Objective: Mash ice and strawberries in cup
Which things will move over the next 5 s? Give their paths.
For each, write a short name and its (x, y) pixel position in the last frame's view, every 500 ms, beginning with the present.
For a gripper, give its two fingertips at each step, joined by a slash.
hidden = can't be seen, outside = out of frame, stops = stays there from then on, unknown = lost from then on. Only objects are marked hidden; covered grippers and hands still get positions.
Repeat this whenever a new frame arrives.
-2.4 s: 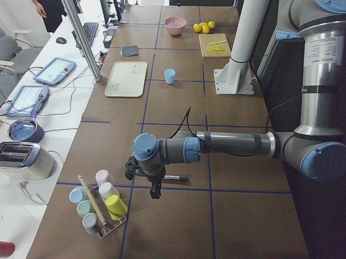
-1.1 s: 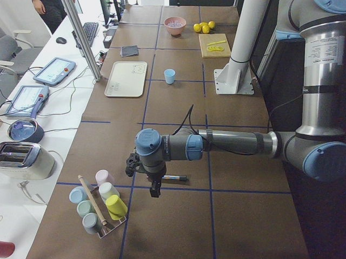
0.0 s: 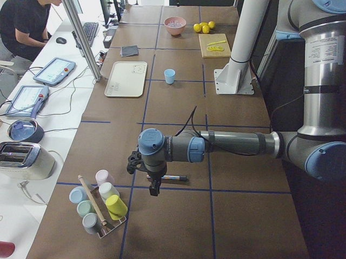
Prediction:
clear ice cube: (178, 26) (178, 26) (178, 26) (178, 26) (178, 26) (178, 26) (178, 26) (178, 26) (177, 26) (175, 30) (173, 33)
robot's right gripper: (179, 9)/(179, 5) (178, 12)/(178, 8) (178, 21)/(180, 17) (179, 25)/(182, 21) (180, 28)/(183, 23) (180, 29)/(183, 25) (179, 30)/(181, 26) (179, 30)/(181, 27) (179, 29)/(180, 28) (175, 28)/(176, 26) (172, 28)/(173, 28)

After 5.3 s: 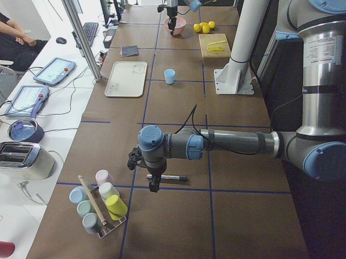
clear ice cube: (172, 35) (171, 52) (170, 64) (169, 69) hidden hidden hidden hidden hidden hidden hidden
robot's left gripper: (157, 189)/(163, 170) (157, 189)/(163, 170) (159, 188)/(164, 169) (159, 187)/(165, 169) (160, 187)/(165, 168) (161, 187)/(166, 168) (162, 187)/(167, 168) (163, 185)/(168, 166) stops
robot's right gripper: (173, 37)/(174, 37) (173, 56)/(174, 55) (170, 69)/(171, 68) (170, 73)/(171, 72) (168, 72)/(172, 69) (165, 53)/(170, 50) (174, 28)/(176, 25) (181, 21)/(179, 16) (182, 22)/(179, 18) (181, 24)/(177, 20) (181, 26)/(178, 22)

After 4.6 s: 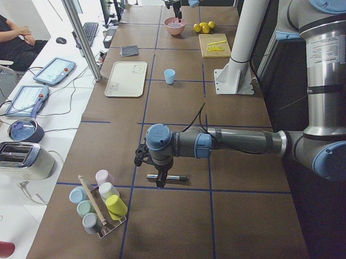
clear ice cube: (178, 25) (178, 25) (178, 25) (178, 25) (177, 24) (177, 21) (176, 27) (174, 37) (172, 49) (171, 61) hidden
robot's right gripper: (181, 25)/(177, 20) (181, 26)/(178, 22) (180, 27)/(177, 23) (180, 27)/(177, 24) (178, 26)/(177, 25) (179, 23)/(178, 22) (176, 24)/(176, 23) (174, 39)/(175, 38) (172, 60)/(173, 60) (171, 68)/(172, 67) (171, 70)/(172, 69)

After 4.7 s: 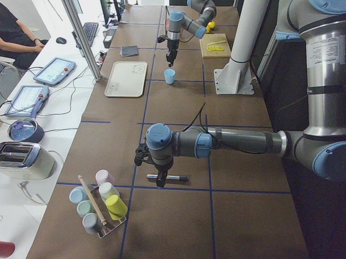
robot's right gripper: (171, 69)/(172, 68) (170, 70)/(173, 68) (169, 66)/(173, 63) (173, 42)/(176, 38) (177, 26)/(177, 21) (177, 23)/(175, 18) (176, 25)/(173, 20) (174, 26)/(172, 21) (174, 27)/(171, 22) (174, 28)/(172, 24) (175, 29)/(172, 25)

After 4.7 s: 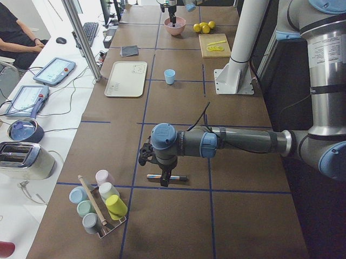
clear ice cube: (174, 26) (173, 25) (173, 25) (171, 31) (169, 39) (169, 53) (169, 68) hidden hidden hidden hidden
robot's left gripper: (167, 183)/(172, 164) (167, 182)/(172, 164) (167, 182)/(172, 163) (167, 182)/(172, 163) (167, 182)/(172, 163) (167, 181)/(172, 163) (167, 181)/(172, 163) (167, 181)/(172, 162) (167, 181)/(172, 162) (165, 168)/(169, 151) (169, 149)/(170, 134)
robot's right gripper: (175, 29)/(172, 25) (174, 29)/(173, 26) (174, 27)/(173, 26) (169, 26)/(169, 25) (169, 40)/(169, 39) (171, 63)/(172, 62) (170, 72)/(171, 71) (170, 73)/(173, 71) (169, 70)/(173, 66) (168, 45)/(172, 42) (172, 27)/(174, 24)

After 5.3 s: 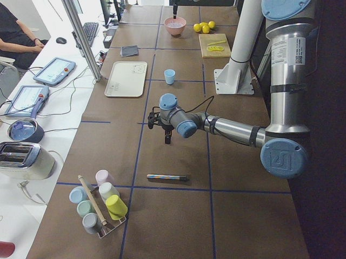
robot's left gripper: (168, 143)/(170, 129) (167, 143)/(169, 131) (167, 146)/(169, 134) (167, 146)/(169, 134) (167, 146)/(169, 134) (167, 144)/(168, 137) (165, 129)/(165, 124) (168, 90)/(168, 85) (174, 72)/(174, 68) (172, 70)/(172, 66) (170, 70)/(170, 66)

